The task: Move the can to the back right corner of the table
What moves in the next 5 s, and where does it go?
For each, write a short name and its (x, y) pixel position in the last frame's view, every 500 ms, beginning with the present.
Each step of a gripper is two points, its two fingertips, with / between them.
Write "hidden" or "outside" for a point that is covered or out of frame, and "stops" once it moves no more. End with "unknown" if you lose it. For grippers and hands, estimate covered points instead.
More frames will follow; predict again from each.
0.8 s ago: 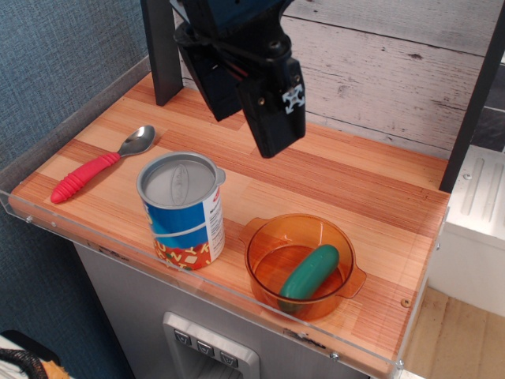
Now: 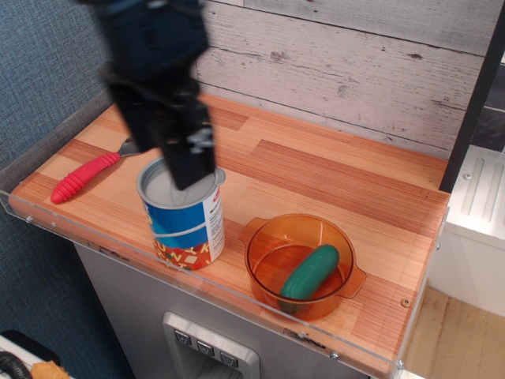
blue alphabet soup can: (184, 211) (184, 211) (184, 211) (185, 210) (191, 205) (221, 189) (274, 169) (317, 161) (360, 153) (387, 149) (390, 149)
black robot gripper: (147, 148)/(190, 184) (123, 166)/(161, 203) (98, 183)/(133, 221) (87, 195)/(117, 234) (126, 184)/(155, 223) (162, 167)/(190, 204) (222, 145)/(249, 182) (265, 137)/(293, 172) (309, 128)/(337, 163) (335, 129)/(363, 165) (296, 107)/(327, 141)

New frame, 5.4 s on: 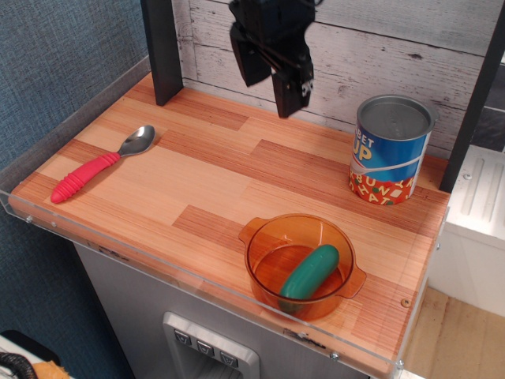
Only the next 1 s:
black robot gripper: (255, 82)/(288, 114) (194, 42)/(238, 64) (179, 47)/(226, 62)

